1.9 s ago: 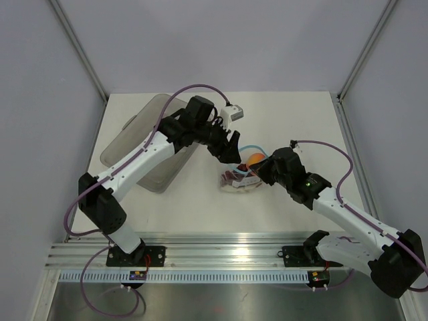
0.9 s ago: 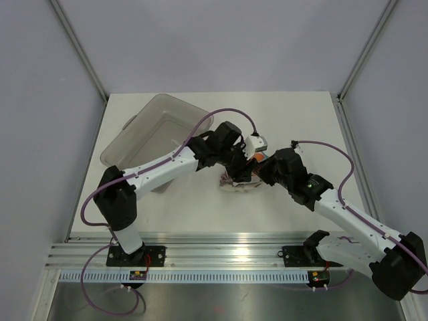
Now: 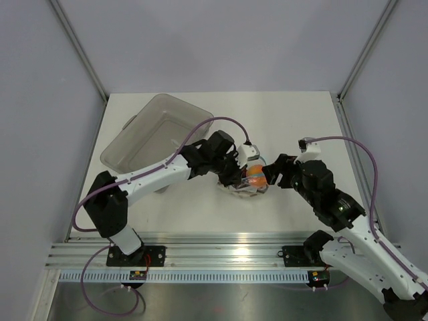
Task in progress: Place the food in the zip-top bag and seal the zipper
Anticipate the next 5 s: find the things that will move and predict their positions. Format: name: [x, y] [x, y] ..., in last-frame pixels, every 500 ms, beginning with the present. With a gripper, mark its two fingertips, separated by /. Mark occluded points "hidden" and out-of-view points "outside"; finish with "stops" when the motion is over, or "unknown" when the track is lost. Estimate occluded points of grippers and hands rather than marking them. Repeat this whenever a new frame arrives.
clear zip-top bag with blue zipper: [243, 177] [241, 178] [238, 180] [232, 184] [229, 189] stops
orange peach: [256, 176] [254, 176] [250, 175] [244, 175] [239, 177] [239, 178] [239, 179] [239, 179] [237, 179] stops
dark red grapes: [237, 181] [236, 182] [231, 185] [226, 190] [223, 195] stops
robot's left gripper: [240, 182]/[241, 183] [239, 181]/[239, 181] [237, 180]/[237, 180] [234, 182]/[234, 182] [232, 183]/[232, 183] stops
robot's right gripper: [263, 168]/[279, 168] [265, 180]/[277, 178] [263, 183]/[271, 181] [257, 179]/[267, 175] [250, 182]/[260, 174] [254, 168]/[260, 162] [250, 170]/[253, 164] [247, 173]/[250, 167] [245, 174]/[247, 170] [243, 172]/[245, 168] [244, 170]/[244, 170]

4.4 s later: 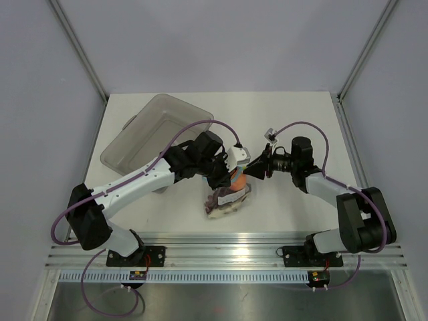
clear zip-top bag with blue zipper: [227, 191] [227, 191] [225, 190] [224, 189] [224, 189] [224, 189] [224, 189] [225, 189] [226, 188] [224, 188] [215, 194]
orange peach: [237, 180] [236, 180] [233, 181] [231, 181] [231, 181] [231, 182] [230, 182] [231, 182] [231, 181] [229, 180] [219, 188]
dark red grapes: [222, 197] [222, 197] [222, 196] [223, 193] [222, 194] [221, 195] [222, 194] [222, 194] [223, 193] [221, 192] [212, 199]
robot's left gripper: [230, 185]/[230, 185] [230, 185]/[230, 185] [225, 161]/[233, 179] [241, 158]/[246, 171] [245, 168]/[247, 172] [243, 167]/[245, 173] [243, 169]/[243, 169] [243, 169]/[243, 169] [240, 169]/[240, 169] [235, 171]/[235, 171] [225, 179]/[225, 179]
robot's right gripper: [243, 171]/[246, 167] [244, 170]/[244, 170] [243, 167]/[243, 167] [243, 168]/[243, 168] [243, 170]/[243, 170] [243, 170]/[243, 170] [243, 170]/[243, 170] [245, 169]/[245, 169] [247, 167]/[247, 167] [247, 166]/[247, 166] [252, 159]/[252, 159]

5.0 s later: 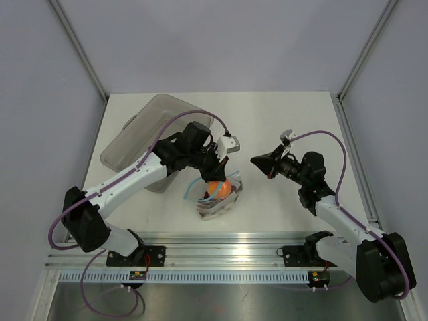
clear zip-top bag with blue zipper: [215, 195] [217, 191] [220, 188] [220, 182] [220, 181] [222, 181] [224, 183] [227, 186] [235, 193] [240, 198] [244, 199]
orange peach: [219, 188] [221, 185] [223, 181] [224, 174] [224, 172] [225, 173] [226, 174] [228, 176] [235, 183] [243, 189] [247, 190]
dark red grapes: [212, 199] [213, 197] [215, 192] [216, 188] [217, 187] [219, 189] [222, 192] [225, 195] [234, 199] [239, 205] [241, 207]
robot's left gripper: [225, 178]/[225, 179] [227, 173]/[228, 174] [230, 169]/[230, 169] [228, 160]/[228, 160] [229, 158]/[229, 158] [229, 158]/[230, 158] [215, 153]/[225, 157] [219, 171]/[219, 171] [227, 175]/[227, 175] [236, 179]/[236, 179] [238, 186]/[238, 186]
robot's right gripper: [252, 159]/[252, 159] [247, 168]/[251, 164] [242, 168]/[249, 166] [239, 172]/[246, 173] [224, 176]/[233, 177] [232, 174]/[232, 174] [233, 172]/[233, 172] [234, 173]/[234, 173] [232, 174]/[232, 174] [230, 176]/[230, 176] [233, 178]/[233, 178]

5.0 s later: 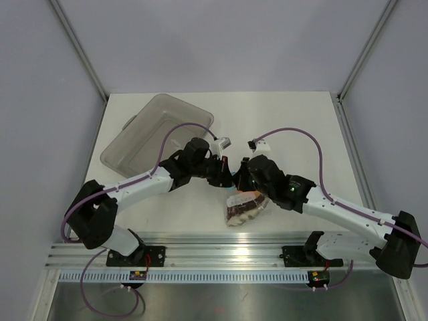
clear zip-top bag with blue zipper: [244, 199] [228, 192] [224, 193] [220, 195] [216, 186] [220, 188] [216, 184] [215, 187] [217, 188] [218, 189] [220, 191]
orange peach: [247, 190] [233, 174] [229, 176] [228, 181] [221, 171] [224, 175] [222, 172] [221, 175] stops
dark red grapes: [241, 207] [227, 201] [224, 202] [217, 204] [216, 196] [220, 199] [218, 193] [214, 197] [217, 198] [219, 199] [221, 199]
robot's left gripper: [238, 185]/[238, 185] [237, 185]/[237, 185] [231, 185]/[232, 186] [216, 182]/[225, 187] [220, 188]/[222, 190] [214, 186]/[214, 186] [199, 170]/[211, 176] [201, 175]/[211, 180] [205, 175]/[214, 179] [213, 178]/[213, 178] [215, 179]/[215, 179]
robot's right gripper: [233, 178]/[233, 178] [231, 177]/[231, 177] [228, 176]/[228, 176] [224, 178]/[224, 178] [224, 173]/[224, 173] [224, 174]/[224, 174] [224, 174]/[224, 174] [224, 175]/[224, 175] [224, 175]/[224, 175] [226, 176]/[228, 175] [217, 170]/[217, 170]

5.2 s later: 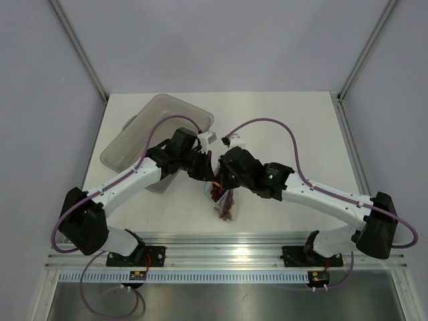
clear zip-top bag with blue zipper: [220, 191] [222, 190] [224, 188] [224, 188] [226, 185] [229, 182] stops
orange peach: [223, 178] [223, 176] [222, 173] [223, 174] [225, 173] [229, 170] [232, 168] stops
dark red grapes: [222, 199] [224, 199] [225, 196] [225, 195] [227, 193] [229, 191] [231, 189] stops
robot's left gripper: [215, 179]/[215, 179] [216, 180]/[216, 180] [217, 182]/[218, 182] [217, 182]/[217, 183] [218, 180]/[218, 180] [224, 173]/[224, 173] [227, 169]/[227, 169] stops
robot's right gripper: [217, 179]/[217, 179] [223, 182]/[223, 182] [219, 177]/[219, 177] [218, 176]/[218, 176] [229, 163]/[232, 163] [249, 177]/[249, 177] [234, 180]/[234, 180] [238, 154]/[247, 154] [230, 153]/[239, 153] [229, 152]/[234, 152] [229, 154]/[230, 154]

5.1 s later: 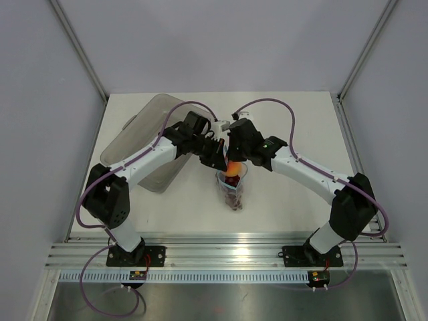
clear zip-top bag with blue zipper: [231, 181] [230, 184] [228, 186] [230, 187] [231, 186] [231, 186] [231, 186] [232, 186] [233, 187] [236, 189] [238, 188]
orange peach: [232, 168] [230, 172] [223, 175] [222, 178] [221, 179] [221, 180] [220, 180] [220, 180] [221, 181] [225, 182] [227, 181]
robot's left gripper: [227, 169]/[227, 169] [204, 159]/[218, 164] [204, 152]/[212, 158] [207, 159]/[211, 170] [213, 165]/[215, 175] [212, 163]/[214, 169] [211, 159]/[212, 172] [214, 162]/[215, 173] [217, 167]/[217, 174] [220, 173]/[220, 173] [220, 172]/[220, 172]
robot's right gripper: [229, 155]/[229, 155] [228, 157]/[228, 157] [220, 163]/[220, 163] [219, 170]/[219, 170] [219, 169]/[219, 169] [220, 170]/[220, 170] [220, 169]/[220, 169] [220, 170]/[220, 170] [220, 170]/[220, 170] [221, 172]/[221, 172] [224, 172]/[224, 172]

